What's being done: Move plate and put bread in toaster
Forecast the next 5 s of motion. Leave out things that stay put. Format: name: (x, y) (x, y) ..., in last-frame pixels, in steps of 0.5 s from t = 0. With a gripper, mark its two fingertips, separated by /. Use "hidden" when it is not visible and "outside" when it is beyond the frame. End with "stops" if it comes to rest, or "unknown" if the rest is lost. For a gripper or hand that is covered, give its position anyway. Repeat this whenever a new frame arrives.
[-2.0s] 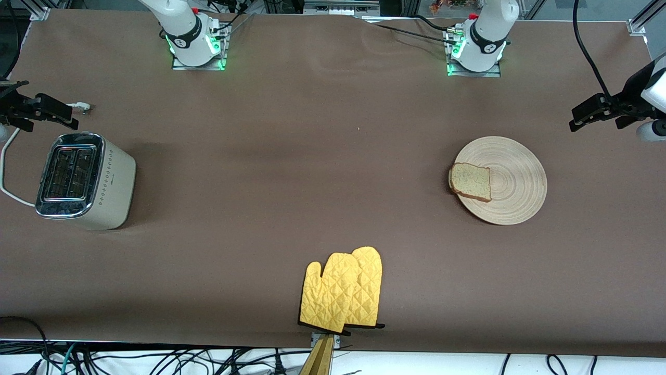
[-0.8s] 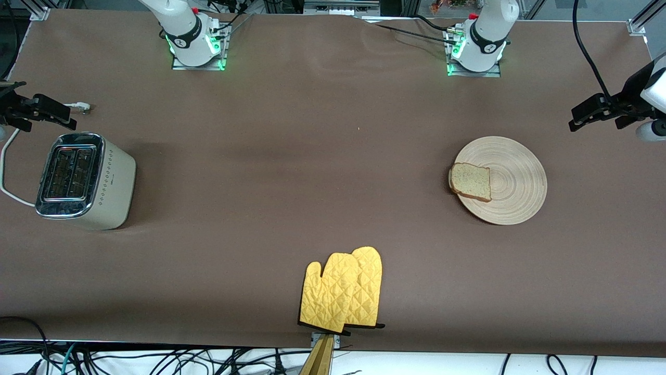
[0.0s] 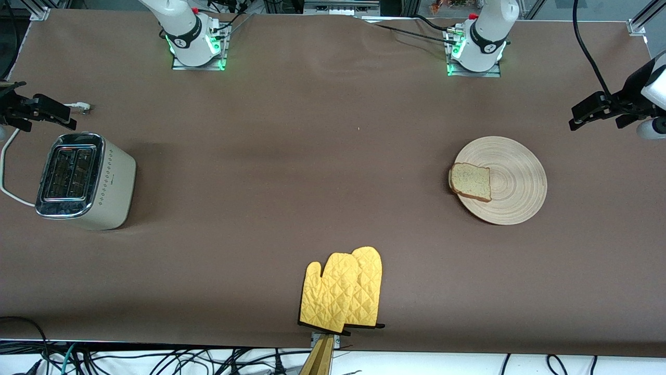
robot's left gripper: (572, 126)/(615, 124) (572, 128)/(614, 125) (563, 132)/(605, 129) (579, 127)/(622, 125) (606, 141)/(638, 143) (590, 168)/(605, 173) (565, 174)/(574, 182) (549, 177)/(554, 184) (537, 177)/(540, 184) (528, 177)/(530, 183) (522, 178)/(523, 180)

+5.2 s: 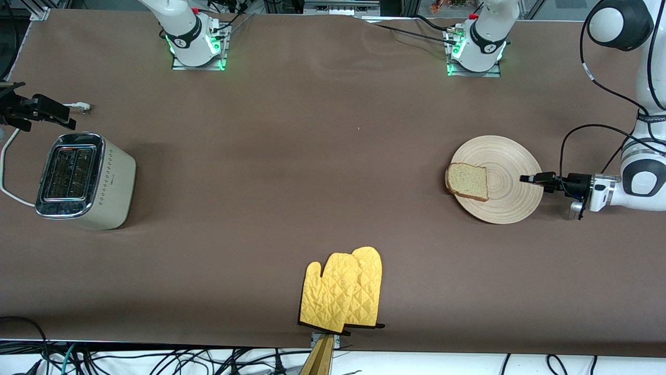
round wooden plate: (496, 179) (488, 181) (470, 183) (431, 183) (370, 181) (310, 176) (304, 178) stops
slice of bread: (467, 181) (459, 182) (439, 181) (400, 178) (341, 177) (283, 174) (277, 177) stops
robot's left gripper: (521, 178)/(522, 179) (518, 182)/(518, 183) (501, 187)/(501, 188) (464, 187)/(464, 188) (395, 187)/(395, 188) (340, 179)/(341, 180) (329, 179)/(332, 181) (334, 180)/(341, 186) (393, 188)/(403, 198) (486, 167)/(499, 179) (532, 136)/(561, 151)
robot's right gripper: (31, 127)/(72, 126) (31, 127)/(72, 126) (31, 127)/(72, 126) (31, 127)/(72, 126) (30, 127)/(71, 126) (26, 127)/(67, 126) (31, 130)/(71, 129) (113, 145)/(142, 142) (189, 168)/(212, 168) (236, 167)/(257, 169) (252, 172)/(265, 174)

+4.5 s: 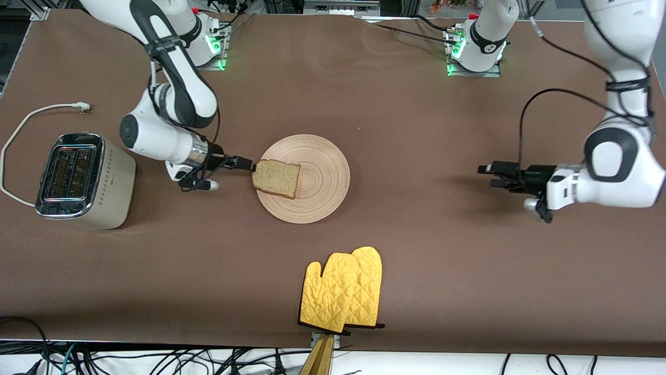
slice of bread: (277, 178) (278, 180) (278, 181) (279, 182) (276, 181) (266, 179) (248, 176) (160, 166) (88, 160) (40, 159) (48, 168)
robot's left gripper: (480, 169)/(492, 181) (529, 139)/(556, 153) (562, 130)/(602, 144) (559, 124)/(603, 132) (555, 137)/(600, 139) (548, 138)/(592, 137) (555, 137)/(599, 135) stops
robot's right gripper: (233, 167)/(254, 169) (251, 172)/(266, 174) (258, 175)/(261, 176) (259, 175)/(261, 175) (259, 175)/(261, 175) (259, 175)/(261, 175) (230, 170)/(231, 169) (145, 160)/(147, 160) (49, 149)/(52, 149) (18, 155)/(22, 155) (27, 164)/(31, 164)

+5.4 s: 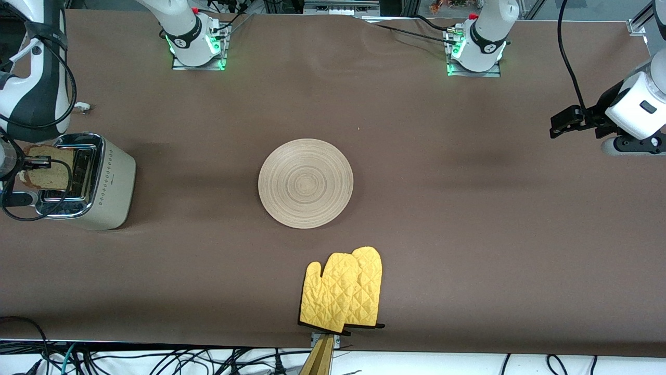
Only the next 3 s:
slice of bread: (48, 168) (43, 171) (49, 172) (61, 173) (72, 174) (78, 174) (80, 173)
robot's right gripper: (27, 164)/(30, 164) (20, 166)/(24, 166) (26, 168)/(30, 168) (38, 175)/(41, 175) (33, 180)/(55, 179) (55, 168)/(97, 165) (32, 153)/(78, 148)

